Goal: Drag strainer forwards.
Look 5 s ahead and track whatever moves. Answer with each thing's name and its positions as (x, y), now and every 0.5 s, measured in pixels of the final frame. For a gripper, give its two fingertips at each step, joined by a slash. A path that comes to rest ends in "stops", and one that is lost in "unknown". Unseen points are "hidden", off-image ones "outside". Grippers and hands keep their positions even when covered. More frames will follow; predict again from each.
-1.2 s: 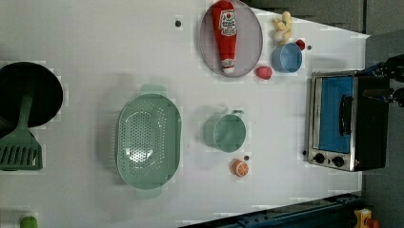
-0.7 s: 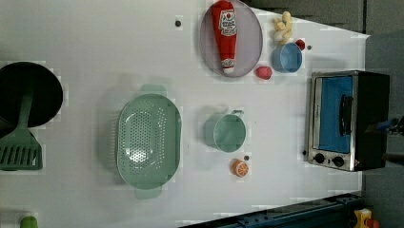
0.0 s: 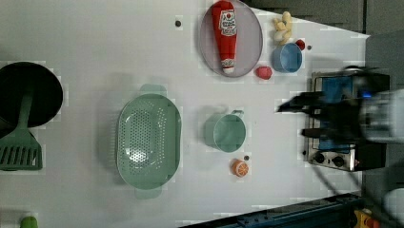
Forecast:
green strainer: (149, 141) (149, 141) (149, 141) (149, 141) (149, 141) (148, 128) (148, 107) (148, 84) (146, 68) (146, 62) (146, 60)
black robot gripper: (276, 110)/(300, 132) (219, 113)/(240, 140) (174, 112)/(190, 144) (151, 109)/(160, 141) (142, 106)/(149, 137) (138, 88)/(144, 122) (139, 65)/(143, 100) (141, 42)/(143, 77) (136, 25)/(138, 61) (147, 30)/(149, 65) (170, 44)/(176, 80)

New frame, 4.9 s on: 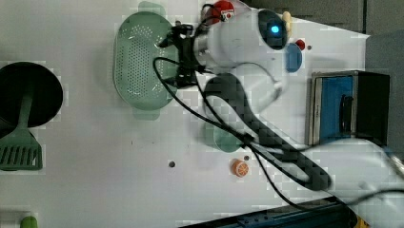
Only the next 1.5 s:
black robot gripper: (158, 45)/(162, 81) (209, 40)/(218, 80) (284, 50)/(294, 86) (336, 73)/(346, 103)

